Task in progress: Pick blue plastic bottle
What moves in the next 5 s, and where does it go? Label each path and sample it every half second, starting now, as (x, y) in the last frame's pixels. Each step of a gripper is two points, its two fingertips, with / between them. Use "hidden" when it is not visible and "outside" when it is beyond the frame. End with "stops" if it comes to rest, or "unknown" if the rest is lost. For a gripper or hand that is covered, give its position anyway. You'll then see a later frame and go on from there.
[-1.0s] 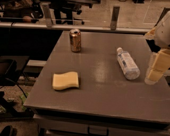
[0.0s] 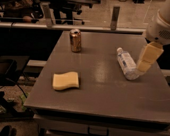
clear plastic bottle with blue label: (128, 65) (128, 65) (128, 65) (128, 65) (128, 65) (128, 65) (128, 65) (128, 64) (128, 64) (126, 60) (125, 53)
robot gripper: (138, 73)/(144, 35) (129, 65)/(146, 37) (123, 60)/(150, 40) (119, 58)/(152, 44) (117, 60)/(152, 50) (117, 62)/(149, 53) (116, 63)/(146, 56) (116, 65)/(141, 58) (120, 66)/(135, 61) (117, 63)/(131, 56) (117, 56)/(131, 49)

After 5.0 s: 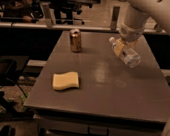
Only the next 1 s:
clear plastic bottle with blue label: (125, 53) (123, 45) (121, 37)
robot gripper: (117, 56)/(131, 49) (115, 48)/(129, 41) (113, 41)/(126, 33)

